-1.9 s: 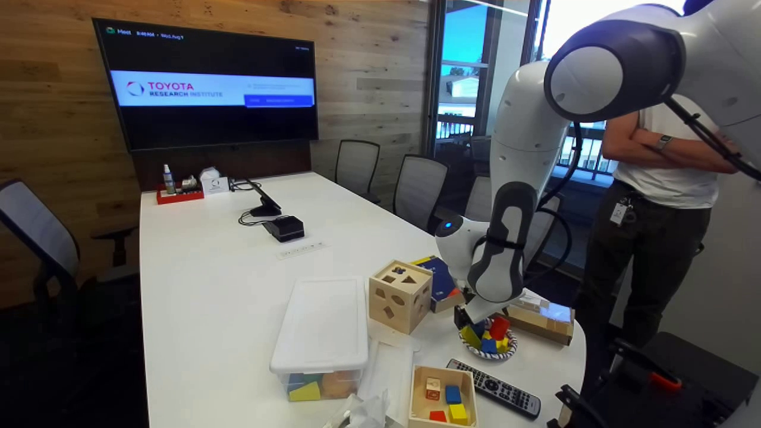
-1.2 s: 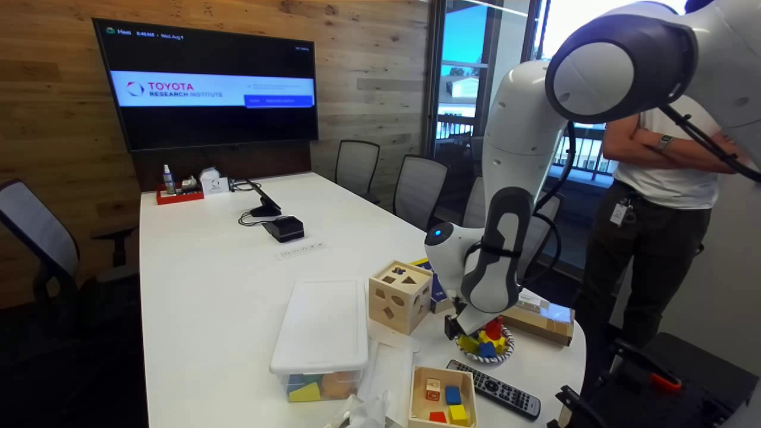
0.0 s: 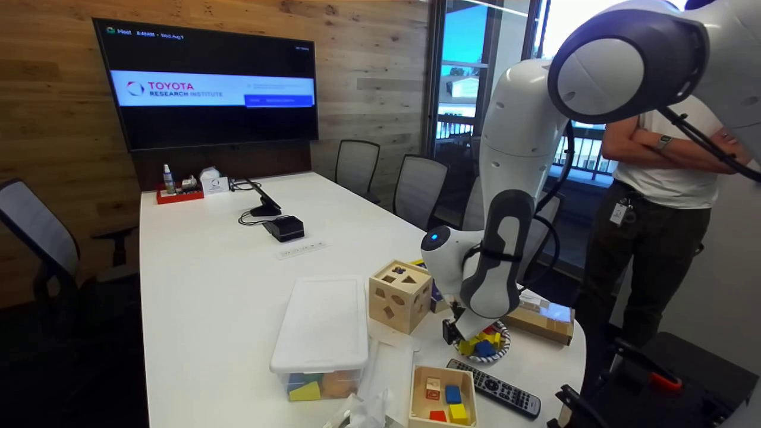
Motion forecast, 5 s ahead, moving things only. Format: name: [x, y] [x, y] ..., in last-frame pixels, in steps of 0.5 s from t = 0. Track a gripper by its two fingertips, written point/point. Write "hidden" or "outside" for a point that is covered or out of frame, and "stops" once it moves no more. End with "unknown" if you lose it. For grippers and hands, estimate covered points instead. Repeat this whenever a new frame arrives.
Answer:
red block: [490, 326] [491, 328] [491, 329] [491, 329] [496, 336] [498, 340] [496, 339] [494, 338] [493, 338] [492, 334] [490, 330]
gripper: [492, 323]/[466, 342] [493, 320]/[466, 339] [493, 320]/[466, 339] [493, 320]/[466, 339] [490, 314]/[463, 331] [489, 309]/[462, 325] [490, 312]/[463, 330] [496, 322]/[470, 340] [496, 321]/[470, 340] [496, 321]/[470, 340] [493, 317]/[467, 334]

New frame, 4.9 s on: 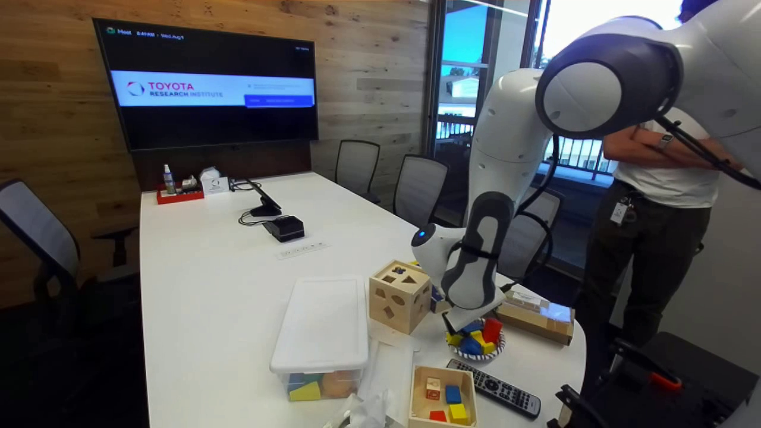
blue studded block: [471, 347] [482, 356] [493, 364] stops
red block: [491, 331] [485, 325] [479, 319] [478, 319] [478, 319] [478, 318] [477, 318] [477, 318] [477, 317] hidden hidden
yellow block: [483, 342] [480, 338] [477, 333] [477, 333] [477, 333] [476, 333] stops
blue block: [472, 327] [467, 325] [462, 322] [461, 322] [461, 322] [461, 322] [460, 320] [459, 319] [459, 319] hidden hidden
gripper: [494, 318]/[468, 335] [488, 313]/[464, 332] [488, 316]/[464, 334] [488, 316]/[464, 334] [488, 316]/[464, 334] [485, 310]/[461, 328] [483, 288]/[456, 304] [486, 288]/[459, 305] [485, 291]/[459, 310] [486, 312]/[462, 336] [494, 305]/[468, 325]

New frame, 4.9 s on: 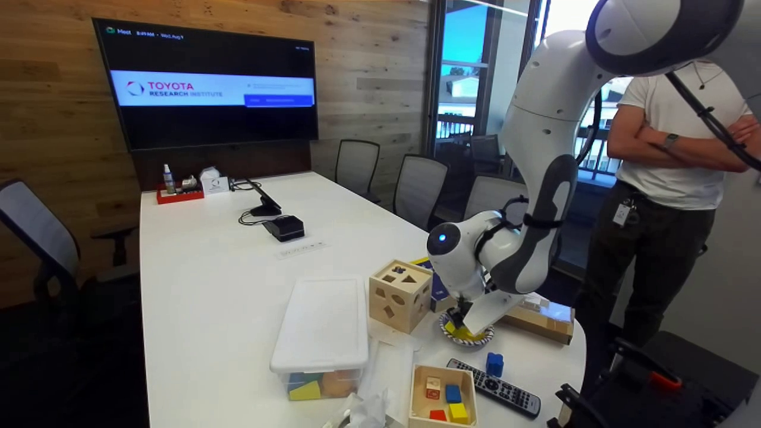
striped paper bowl: [466, 328] [466, 328] [466, 328] [464, 329] [463, 329] [461, 329] [459, 329] [458, 328] [457, 327] [452, 327] [449, 327]
yellow block: [452, 327] [452, 328] [452, 328] [452, 330] [452, 332] [449, 331] [445, 330] [444, 329] [442, 328] [436, 325] [434, 323]
yellow block: [470, 332] [470, 332] [471, 333] [469, 333] [467, 333] [465, 332] [462, 330] [460, 329] [458, 330] [453, 330] [451, 329]
gripper: [493, 308]/[467, 327] [493, 308]/[467, 328] [485, 305]/[459, 323] [478, 305]/[452, 323] [478, 305]/[452, 323] [477, 307]/[451, 324] [472, 309]/[447, 325] [470, 309]/[444, 326] [469, 308]/[444, 325] [458, 294]/[431, 309] [456, 289]/[429, 305]

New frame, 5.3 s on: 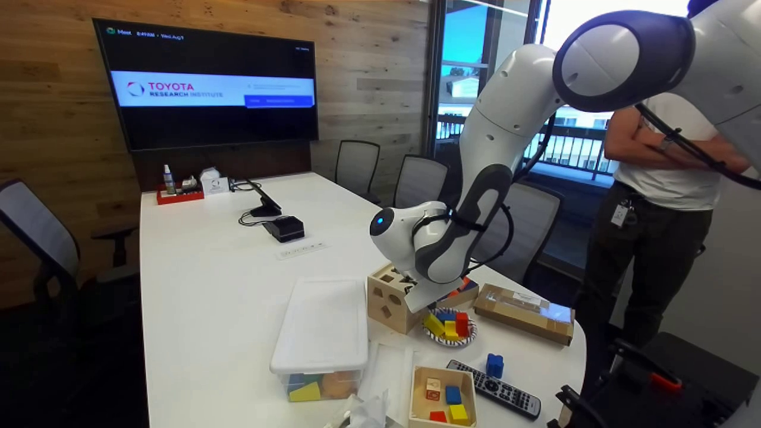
gripper: [456, 290]/[429, 305] [458, 293]/[431, 309] [466, 305]/[441, 322] [466, 304]/[440, 321] [466, 305]/[440, 322] [469, 307]/[443, 322] stops

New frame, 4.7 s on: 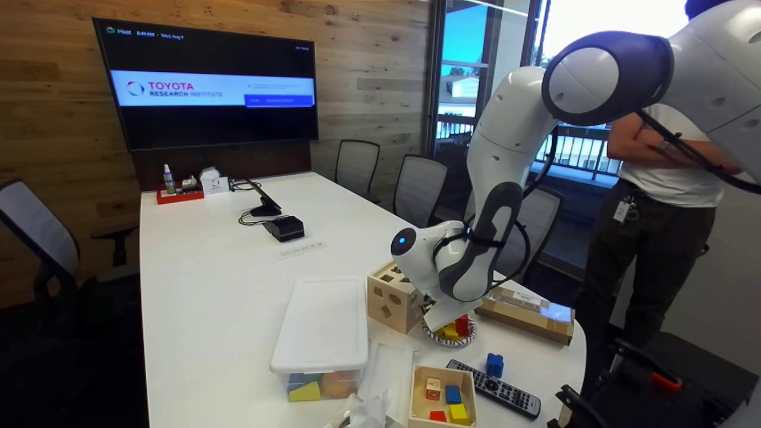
gripper: [471, 308]/[444, 323] [472, 308]/[446, 323] [471, 309]/[448, 322] [469, 311]/[451, 321] [467, 311]/[451, 320] [470, 308]/[447, 321] [470, 310]/[443, 325] [467, 315]/[447, 326] stops

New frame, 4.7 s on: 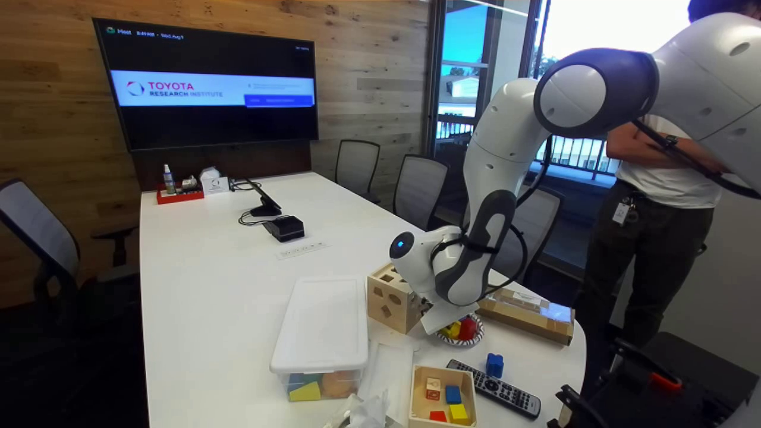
red block: [467, 328] [467, 328] [467, 328] [462, 330] [459, 331] [459, 332] [459, 332] [459, 332] [455, 332] [450, 333] [448, 333]

